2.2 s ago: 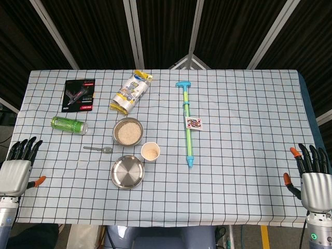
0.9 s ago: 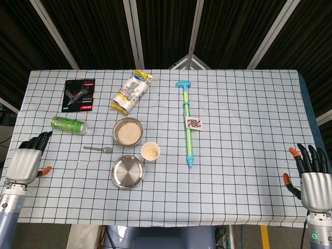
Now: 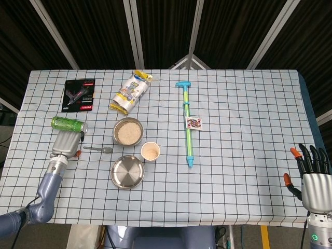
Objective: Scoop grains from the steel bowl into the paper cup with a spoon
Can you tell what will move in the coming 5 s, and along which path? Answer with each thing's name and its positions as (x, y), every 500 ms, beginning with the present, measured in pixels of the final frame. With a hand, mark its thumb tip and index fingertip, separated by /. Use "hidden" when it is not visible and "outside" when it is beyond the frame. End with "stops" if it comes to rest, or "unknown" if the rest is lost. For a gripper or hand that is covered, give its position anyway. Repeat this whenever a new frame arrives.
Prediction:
small metal spoon: (99, 149) (99, 149) (99, 149) (99, 149) (98, 148) (99, 138) (107, 127) (116, 123) (118, 123) (121, 125) (123, 128)
left robot hand: (80, 151)/(82, 141) (86, 151)/(87, 144) (88, 150)/(89, 145) (90, 150)/(90, 146) (89, 148)/(89, 144) (89, 137)/(90, 133) (97, 124)/(99, 121) (109, 118)/(112, 115) (112, 118)/(115, 115) (116, 119)/(119, 116) (118, 122)/(120, 120)

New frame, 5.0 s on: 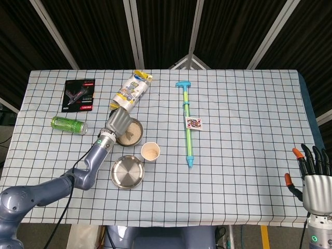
small metal spoon: (123, 128) (119, 131) (113, 131) (111, 129) (117, 127) (132, 131) (143, 142) (143, 140) (145, 139) (149, 140) (151, 140)
left robot hand: (118, 122)/(120, 120) (112, 127)/(114, 124) (103, 128)/(105, 125) (101, 126)/(103, 123) (107, 124)/(109, 121) (123, 126)/(125, 123) (136, 136)/(139, 134) (138, 134)/(142, 131) (140, 131)/(146, 129) (145, 131)/(151, 130) (148, 131)/(153, 131)

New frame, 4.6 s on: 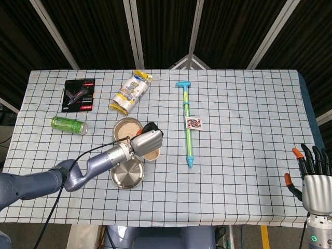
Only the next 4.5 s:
small metal spoon: (149, 141) (151, 140) (153, 142) (150, 141) (147, 140) (139, 141) (127, 154) (112, 168) stops
left robot hand: (145, 131)/(151, 130) (148, 131)/(154, 131) (150, 132)/(156, 133) (148, 131)/(153, 132) (144, 131)/(149, 131) (135, 134)/(139, 132) (118, 148)/(122, 146) (102, 166)/(105, 163) (104, 168)/(107, 162) (106, 165)/(109, 154)

